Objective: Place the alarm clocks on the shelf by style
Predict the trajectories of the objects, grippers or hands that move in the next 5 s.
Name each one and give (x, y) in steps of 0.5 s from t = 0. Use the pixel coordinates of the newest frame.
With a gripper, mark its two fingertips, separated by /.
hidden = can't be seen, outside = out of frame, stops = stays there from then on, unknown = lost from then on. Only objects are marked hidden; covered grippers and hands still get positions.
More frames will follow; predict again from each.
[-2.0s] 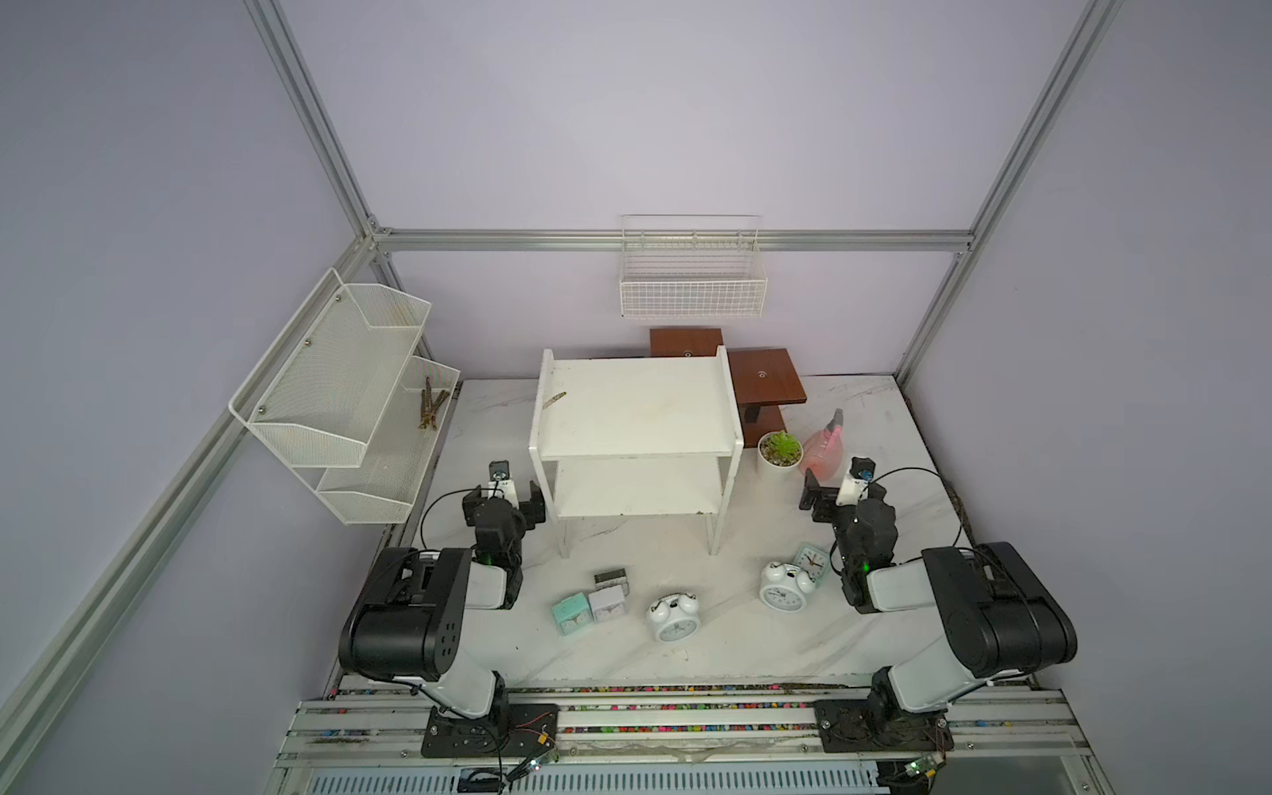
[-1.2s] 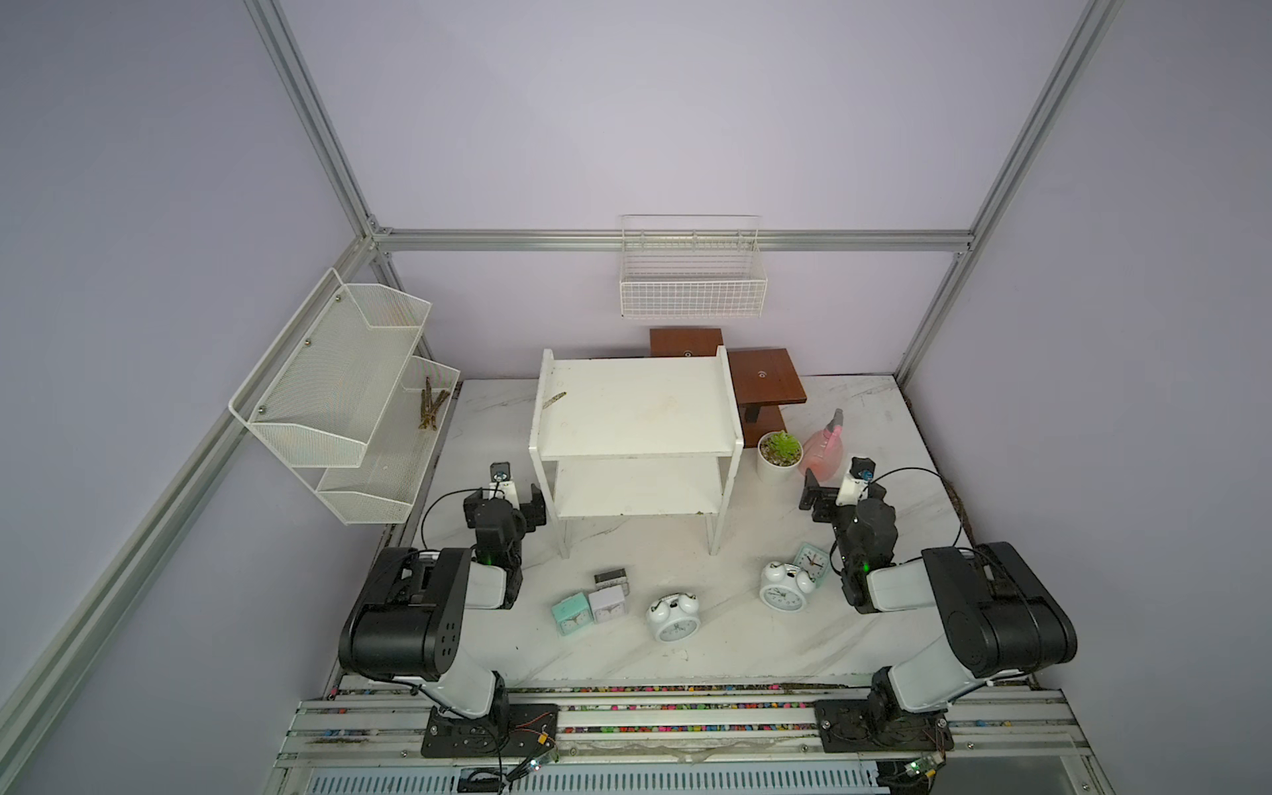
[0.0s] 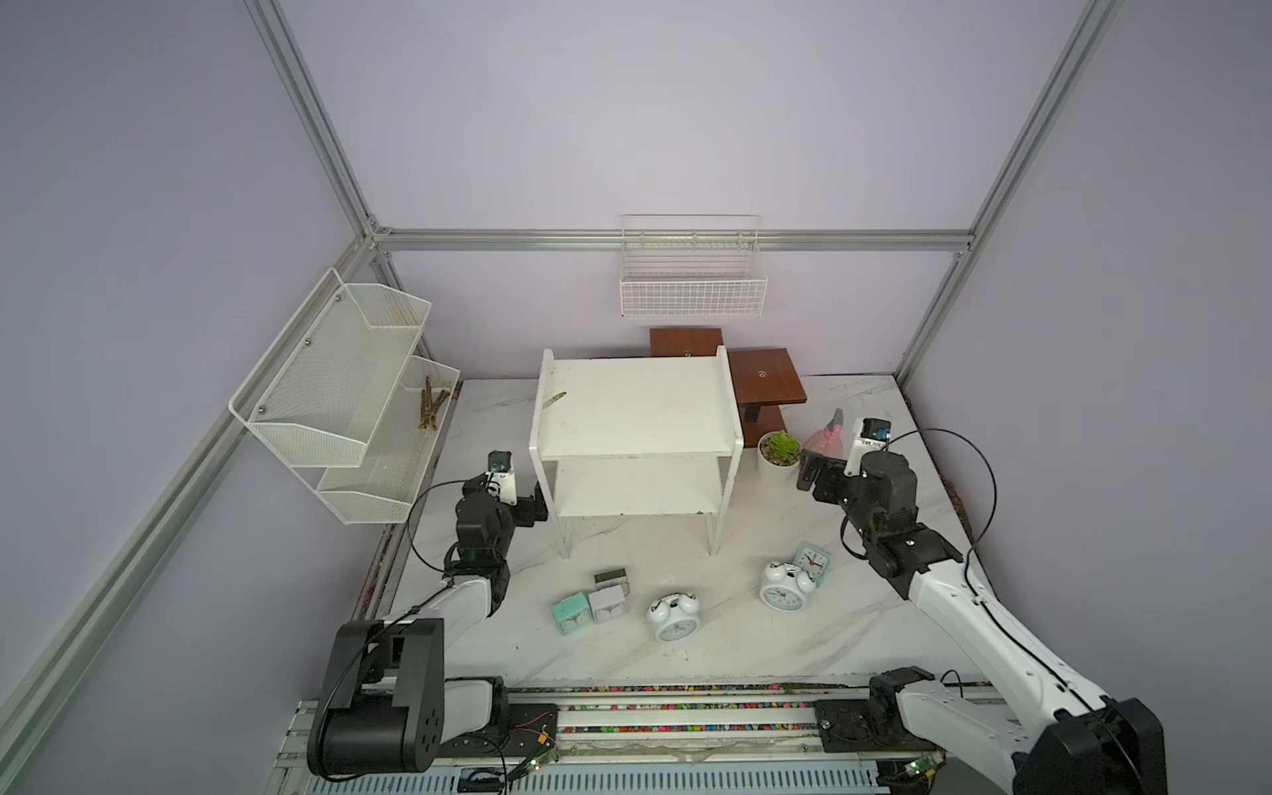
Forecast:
white twin-bell alarm clock: (674, 616) (674, 616) (674, 616) (674, 616) (674, 616) (674, 616) (674, 616) (674, 616) (666, 608) (645, 587) (612, 548)
robot's left gripper: (490, 472)/(541, 477) (502, 477)/(547, 496) (515, 502)/(550, 538) (526, 528)/(556, 568) (523, 522)/(560, 553) stops
robot's right gripper: (803, 453)/(853, 462) (775, 518)/(828, 527) (715, 570)/(766, 558) (680, 619)/(729, 596) (675, 644)/(724, 625) (656, 644)/(704, 634) (654, 637)/(701, 630) (650, 627)/(696, 620) (649, 625)/(689, 617) (625, 603)/(670, 596) (586, 549)/(636, 549)

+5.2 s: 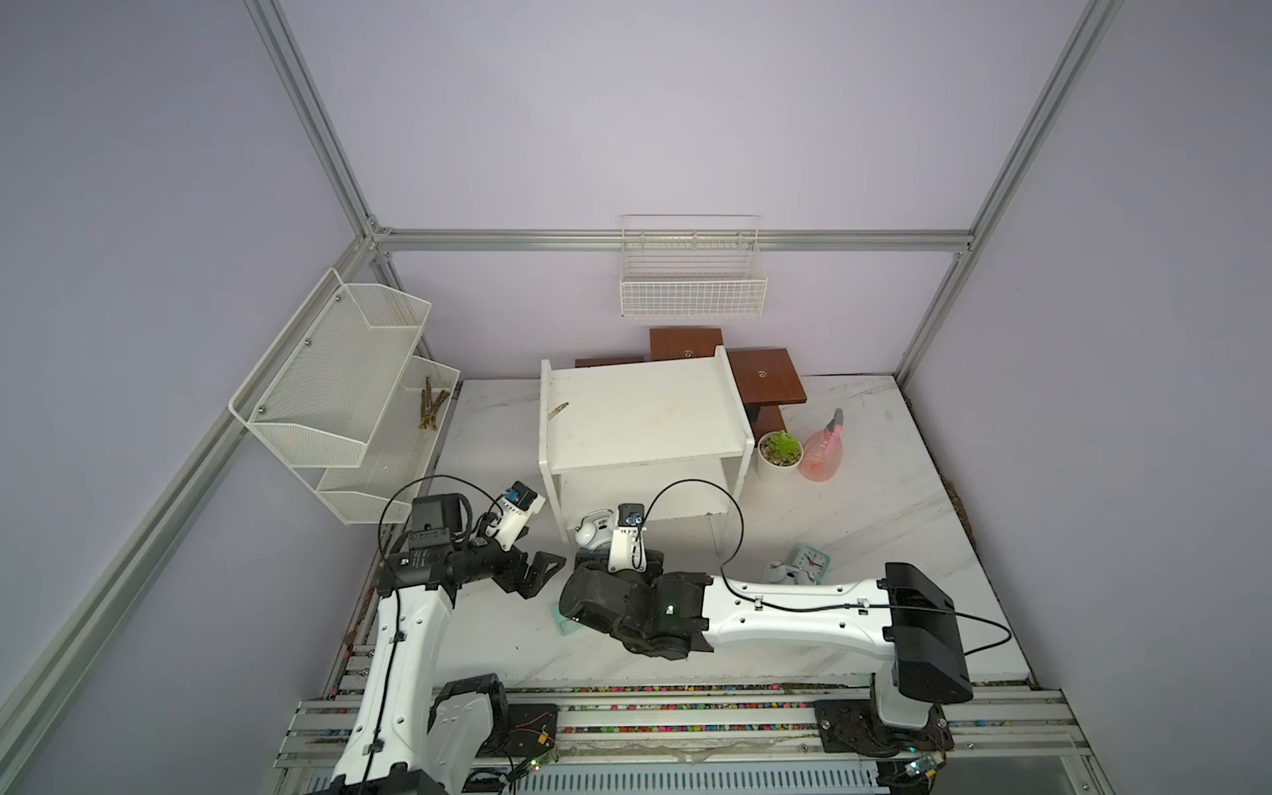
white twin-bell alarm clock: (600, 535) (601, 521) (597, 503) (594, 494) (594, 492) (596, 489) (601, 487) stops
robot's left gripper: (528, 531)/(564, 561) (529, 533)/(564, 562) (529, 533)/(564, 562) (529, 534)/(564, 564) (529, 534)/(564, 564) (529, 535)/(564, 564) (529, 535)/(564, 564) (529, 534)/(564, 564) (529, 534)/(565, 564) (520, 535)/(558, 569) (531, 547)/(563, 599)
robot's right gripper: (582, 550)/(633, 550) (580, 535)/(631, 534) (577, 503)/(628, 507) (573, 501)/(623, 506) (573, 496)/(621, 504) (573, 488)/(619, 499) (577, 484)/(627, 497) (580, 492)/(634, 502) (579, 503)/(634, 507) (643, 552)/(698, 555) (720, 578)/(777, 590)

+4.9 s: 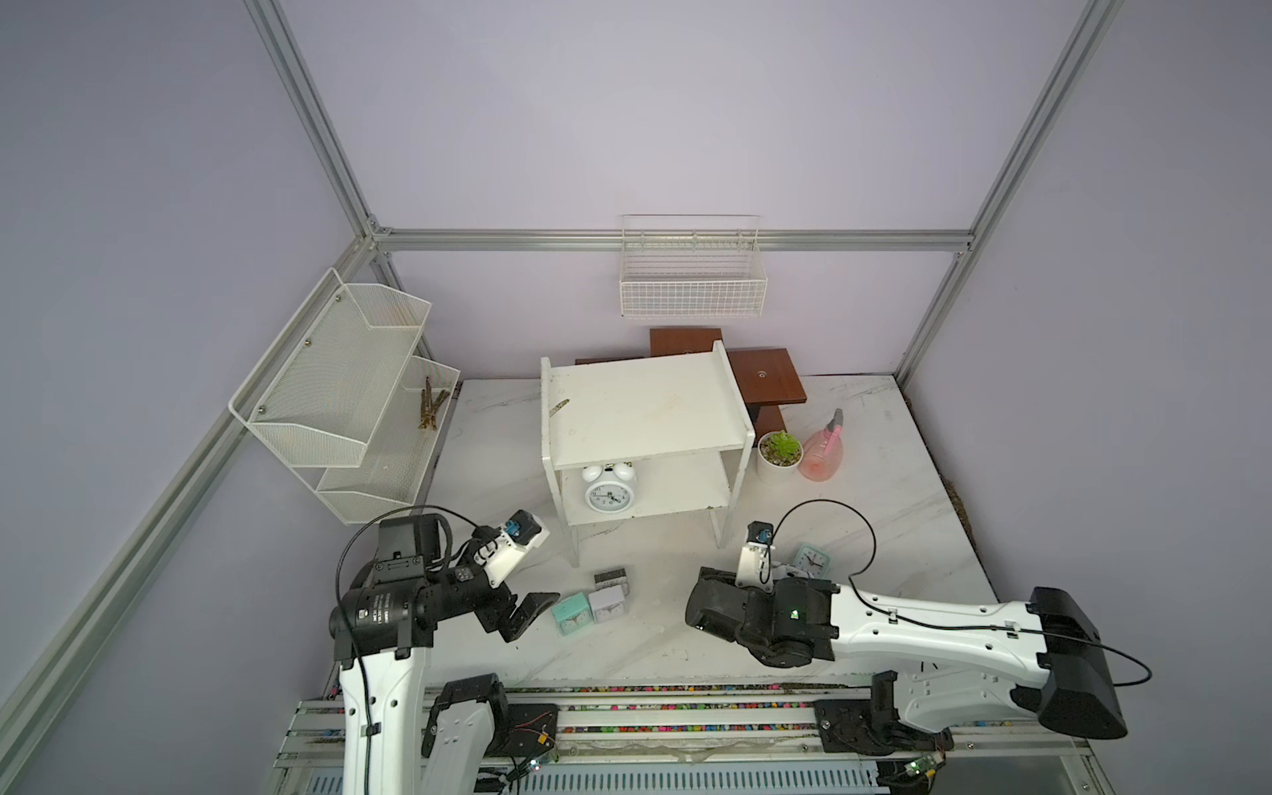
white twin-bell alarm clock: (785, 586) (785, 586) (785, 586) (785, 586) (783, 584) (770, 573) (735, 538) (707, 518) (688, 504) (679, 498) (674, 493)
robot's left gripper: (524, 546)/(557, 595) (555, 532)/(579, 589) (580, 531)/(601, 583) (588, 534)/(610, 585) (585, 532)/(609, 582) (582, 530)/(608, 580) stops
robot's right gripper: (704, 575)/(761, 586) (760, 585)/(817, 605) (765, 585)/(815, 612) (761, 576)/(808, 603) (762, 576)/(806, 598) (747, 571)/(792, 584) (714, 544)/(763, 545) (688, 531)/(738, 525) (666, 511)/(715, 508) (660, 504)/(709, 502) (654, 498)/(702, 497)

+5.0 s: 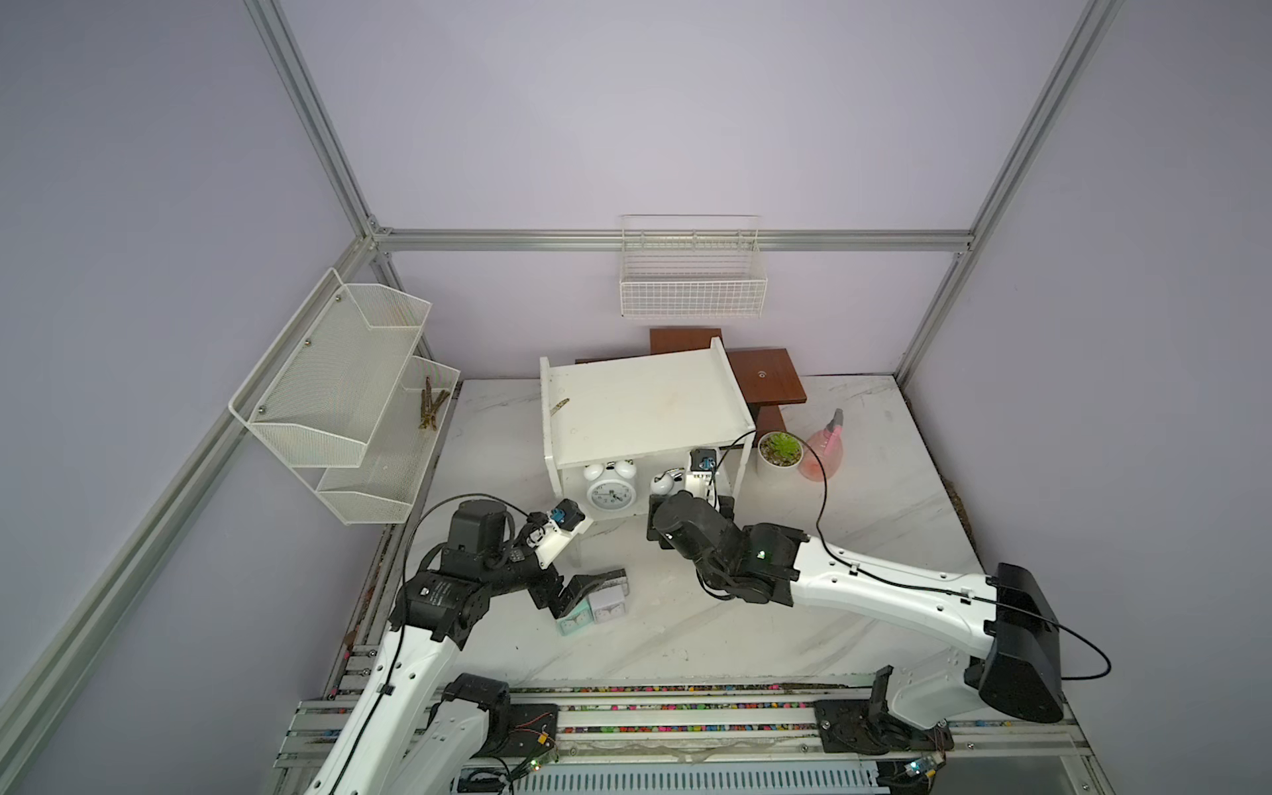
white twin-bell alarm clock: (674, 493) (674, 489) (676, 486) (676, 483) (675, 483) (681, 484) (682, 504) (667, 532) (652, 539) stops
robot's left gripper: (574, 531)/(603, 578) (574, 531)/(603, 578) (574, 531)/(603, 578) (574, 531)/(604, 578) (574, 532)/(604, 578) (575, 535)/(604, 582) (583, 533)/(608, 583) (610, 522)/(630, 580) (622, 522)/(641, 581) (629, 534)/(642, 571) (633, 537)/(643, 564)
robot's right gripper: (653, 497)/(702, 497) (654, 493)/(701, 494) (655, 489)/(703, 492) (653, 482)/(700, 487) (651, 482)/(701, 488) (657, 484)/(704, 489) (662, 503)/(708, 500) (645, 554)/(685, 550) (624, 557)/(660, 560) (625, 553)/(660, 559) (632, 550)/(664, 558)

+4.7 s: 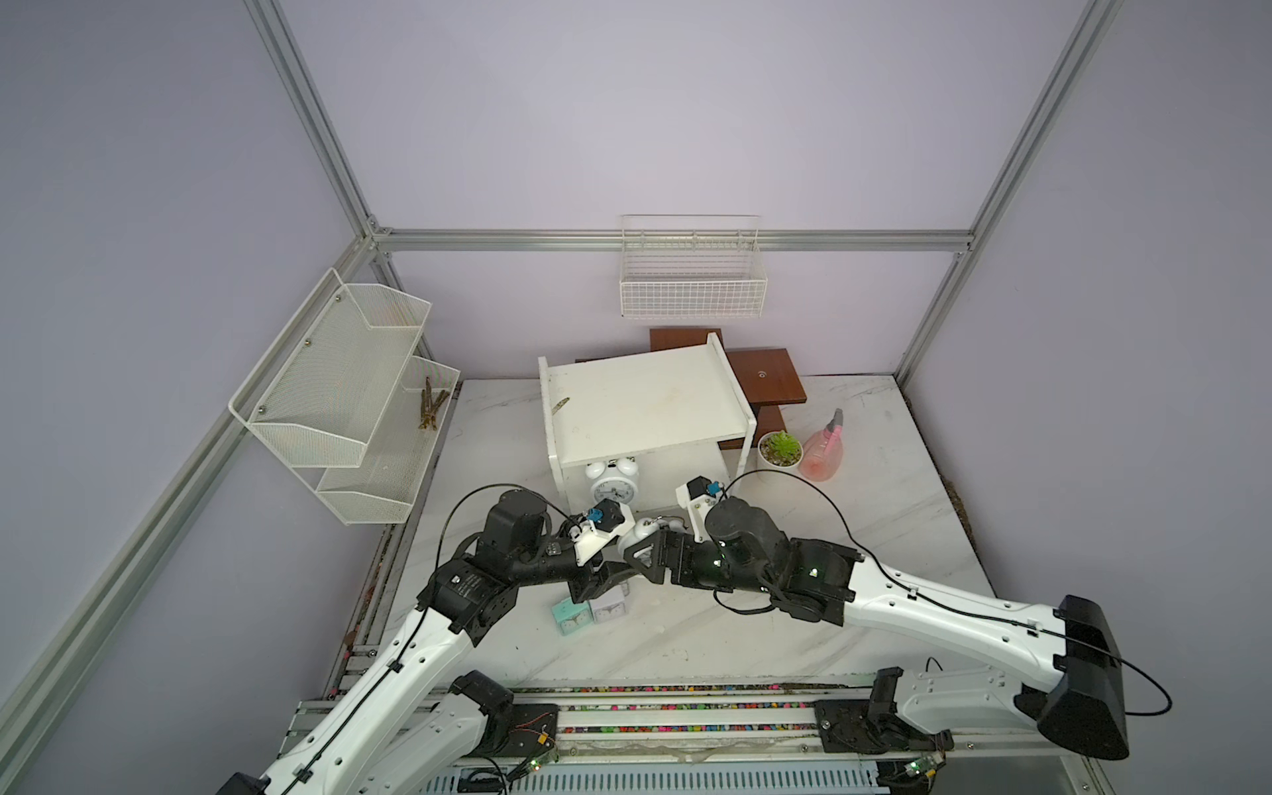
white twin-bell alarm clock: (650, 539) (653, 536) (652, 534) (649, 533) (647, 532) (656, 526) (680, 512) (696, 490) (692, 480) (688, 474) (685, 472)
robot's left gripper: (630, 538)/(641, 566) (632, 538)/(643, 562) (629, 535)/(641, 558) (625, 536)/(637, 558) (624, 535)/(637, 557) (619, 527)/(641, 564) (613, 520)/(640, 571) (619, 536)/(639, 594) (619, 546)/(637, 604) stops
robot's right gripper: (628, 552)/(662, 559) (631, 547)/(666, 557) (637, 536)/(670, 551) (632, 540)/(660, 558) (630, 539)/(656, 557) (634, 537)/(657, 553) (663, 517)/(702, 525) (677, 497)/(718, 501) (668, 484)/(709, 489) (665, 474)/(706, 480) (663, 469)/(704, 476)

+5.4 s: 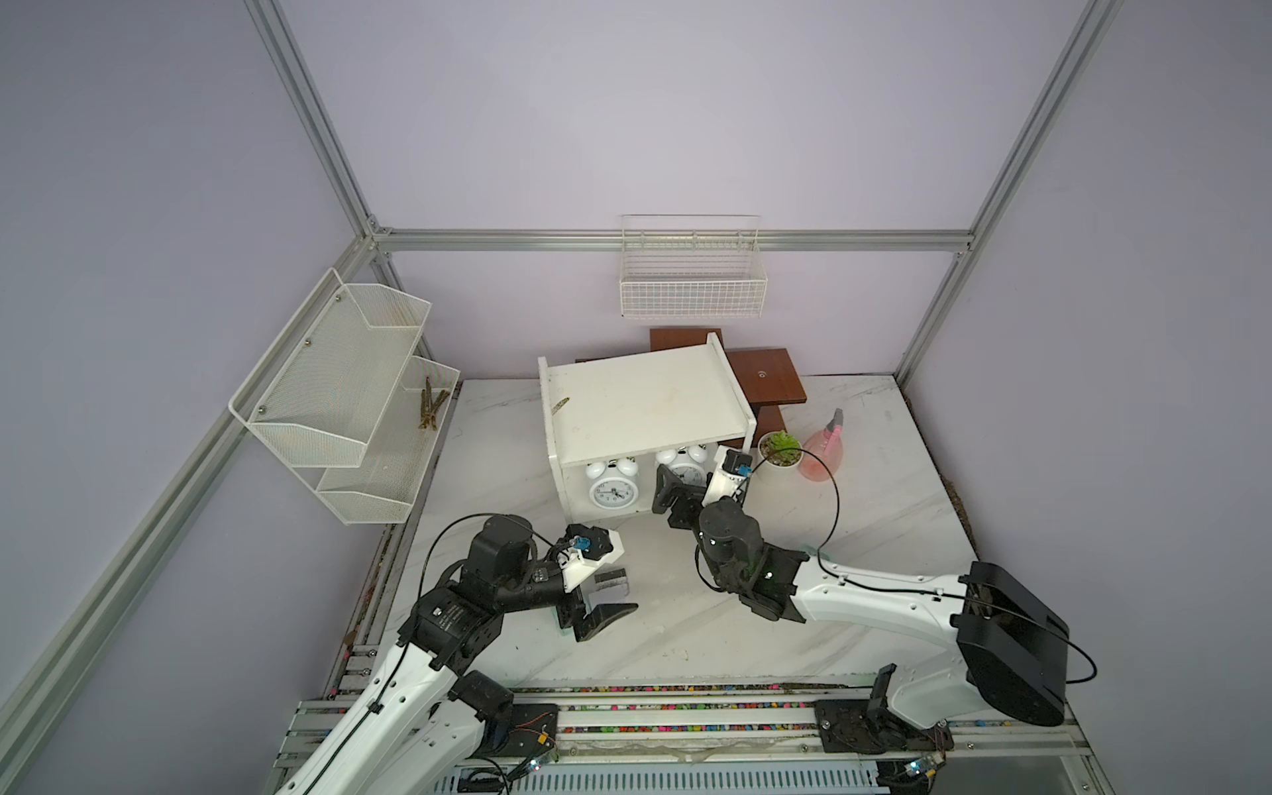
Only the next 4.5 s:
teal square alarm clock: (572, 612) hidden (572, 612) (572, 612) (576, 610) (576, 610) (586, 574) (596, 564) stops
robot's left gripper: (617, 545)/(636, 605) (606, 550)/(626, 607) (574, 563)/(593, 616) (563, 584)/(577, 626) (568, 594)/(576, 620) (570, 602)/(576, 620) (577, 565)/(586, 583) (586, 554)/(595, 571) (593, 561)/(601, 577) (594, 561)/(603, 578)
robot's right gripper: (661, 467)/(707, 475) (676, 481)/(723, 484) (680, 534)/(724, 524) (661, 564)/(706, 547) (660, 564)/(705, 547) (661, 563)/(707, 546) (634, 586)/(680, 554) (593, 624)/(639, 577) (579, 606)/(626, 570) (577, 591)/(620, 562)

